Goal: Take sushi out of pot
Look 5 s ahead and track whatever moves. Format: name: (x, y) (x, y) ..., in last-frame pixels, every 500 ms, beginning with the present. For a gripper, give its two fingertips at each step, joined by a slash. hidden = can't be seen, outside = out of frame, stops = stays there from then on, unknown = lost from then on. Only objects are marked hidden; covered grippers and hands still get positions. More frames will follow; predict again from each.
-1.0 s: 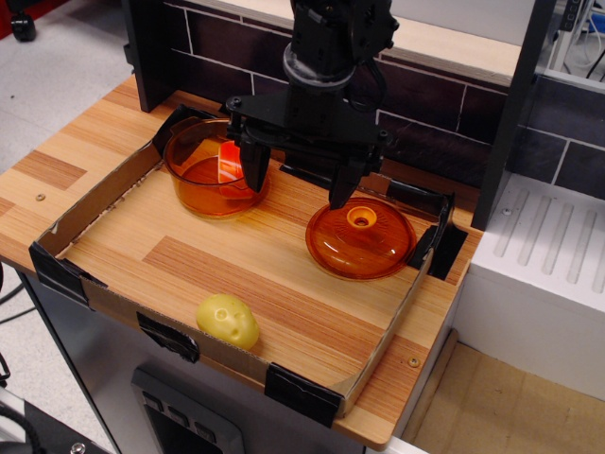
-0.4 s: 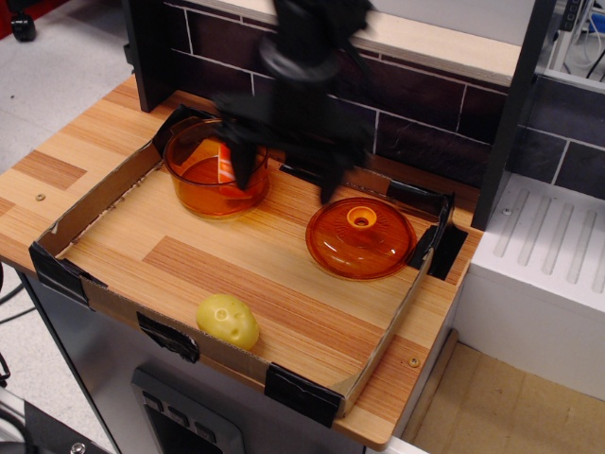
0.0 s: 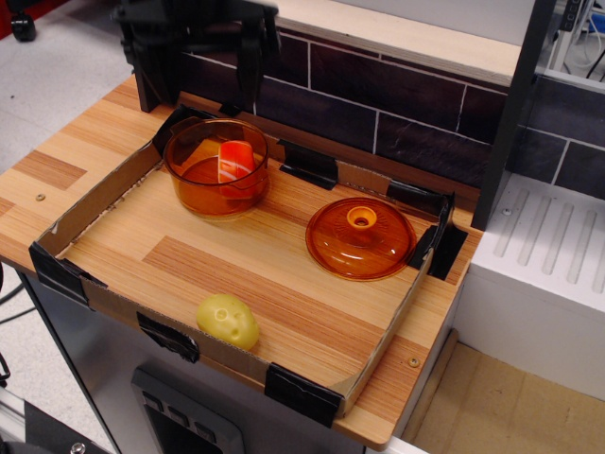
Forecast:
salmon sushi piece: (236, 170) (236, 170) (236, 170) (236, 171) (232, 172) (224, 168) (224, 151) (246, 141) (290, 201) (331, 289) (343, 318)
black robot gripper: (166, 104)/(250, 102) (171, 125)/(246, 119) (184, 146)/(254, 137) (185, 161)/(255, 152) (186, 179)/(256, 167) (194, 173)/(248, 165) (196, 151)/(247, 143) (218, 146)/(274, 140) (261, 201)/(320, 196) (299, 286)/(361, 288) (302, 319)/(374, 325)

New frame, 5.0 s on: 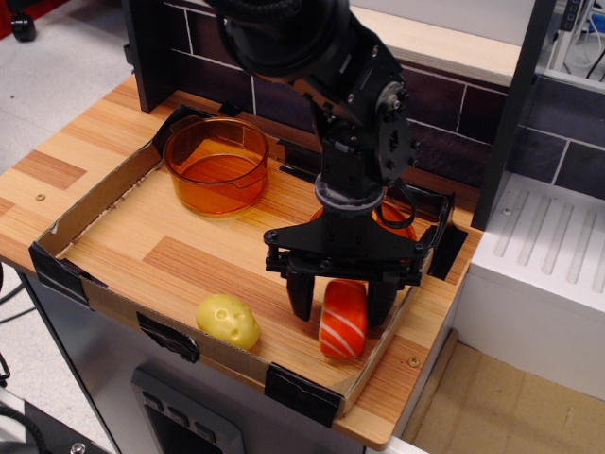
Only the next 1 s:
black robot gripper: (302, 319)/(374, 325) (286, 276)/(376, 280) (266, 168)/(358, 164)

